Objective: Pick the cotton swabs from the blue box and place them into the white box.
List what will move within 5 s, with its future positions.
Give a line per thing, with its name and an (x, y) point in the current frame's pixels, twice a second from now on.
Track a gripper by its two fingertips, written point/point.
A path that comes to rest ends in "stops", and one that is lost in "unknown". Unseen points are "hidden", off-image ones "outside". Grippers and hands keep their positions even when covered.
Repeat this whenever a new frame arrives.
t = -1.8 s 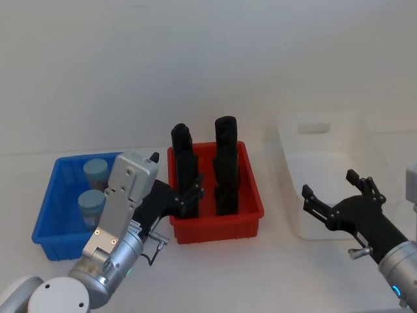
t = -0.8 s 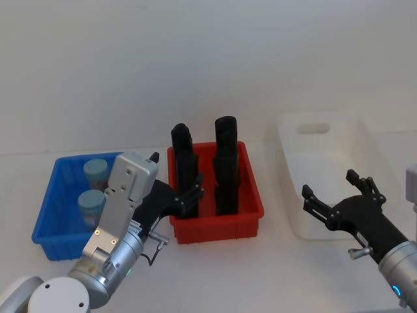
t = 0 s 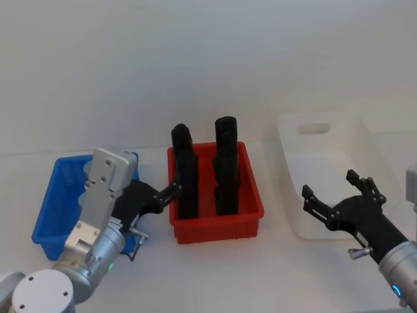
cotton swab jar with light blue lid: (93, 209) (93, 209) (93, 209) (93, 209) (93, 209) (93, 209) (91, 204) (96, 189) (113, 170) (139, 161) (162, 160)
robot's left gripper: (131, 161)/(174, 177) (109, 166)/(149, 179) (89, 172)/(127, 181) (76, 180)/(112, 188) (70, 190)/(106, 197) (75, 195)/(106, 201) (79, 194)/(103, 198) (81, 171)/(105, 177) (102, 149)/(126, 160) (131, 137)/(153, 152) (168, 133)/(186, 152)

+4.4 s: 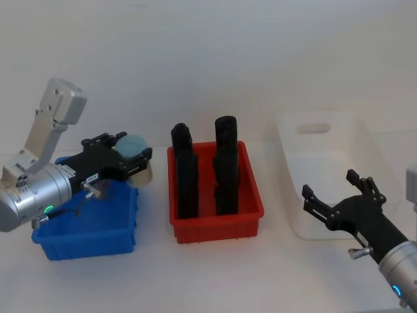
cotton swab jar with light blue lid: (134, 161) (157, 161) (180, 160) (191, 160) stops
robot's left gripper: (126, 139)/(148, 153) (160, 133)/(180, 152) (182, 133)/(199, 153) (187, 133)/(204, 153) (189, 133)/(206, 154) (189, 133)/(206, 154) (190, 133)/(206, 154) (190, 133)/(206, 154) (190, 133)/(206, 154) (189, 133)/(206, 153) (185, 129)/(210, 159)
robot's right gripper: (305, 189)/(347, 174) (305, 189)/(347, 174) (305, 189)/(347, 174) (292, 190)/(332, 172) (258, 193)/(296, 169) (225, 194)/(260, 165) (202, 192)/(235, 162) (185, 190)/(217, 160) (176, 184)/(204, 157) (174, 178)/(194, 158) (175, 179)/(195, 159)

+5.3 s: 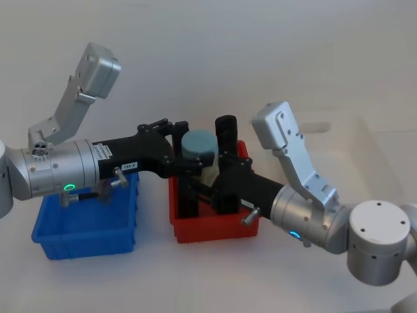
cotton swab jar with light blue lid: (201, 160) (253, 152) (306, 145) (341, 149) (351, 169) (357, 198) (358, 204) stops
robot's left gripper: (185, 129)/(210, 159) (185, 129)/(210, 159) (185, 129)/(210, 159) (185, 129)/(210, 159) (185, 129)/(210, 159) (185, 129)/(210, 159) (185, 129)/(210, 159) (183, 134)/(211, 164) (179, 140)/(211, 169) (173, 146)/(209, 172) (165, 152)/(204, 175)
robot's right gripper: (186, 177)/(206, 157) (232, 163)/(255, 148) (288, 153)/(313, 142) (327, 155)/(352, 150) (335, 161)/(361, 157) (330, 160)/(367, 155) (334, 151)/(372, 146) (328, 160)/(367, 153) (317, 175)/(357, 163) (306, 188)/(348, 173) (305, 189)/(347, 174)

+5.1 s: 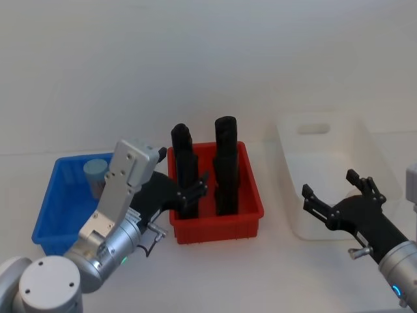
black garbage bag roll: (226, 185) (226, 185) (226, 185) (226, 185) (226, 185) (226, 185) (226, 185) (226, 185) (227, 177) (229, 167) (230, 156)
robot's right gripper: (305, 189)/(347, 174) (305, 189)/(347, 174) (304, 188)/(345, 173) (289, 184)/(328, 166) (260, 180)/(295, 160) (237, 176)/(269, 155) (224, 172)/(254, 151) (214, 172)/(243, 151) (208, 172)/(229, 155) (208, 162)/(222, 151) (217, 138)/(231, 129)

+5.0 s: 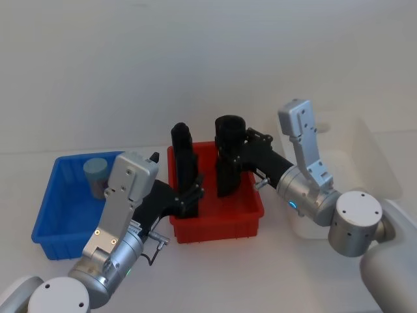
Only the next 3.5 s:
black garbage bag roll: (230, 156) (263, 153) (296, 150) (329, 147) (324, 166) (307, 173) (300, 173) (300, 173)
robot's right gripper: (217, 138)/(231, 129) (243, 119)/(259, 110) (288, 113)/(306, 106) (320, 125)/(339, 119) (319, 137)/(344, 130) (308, 142)/(348, 129) stops

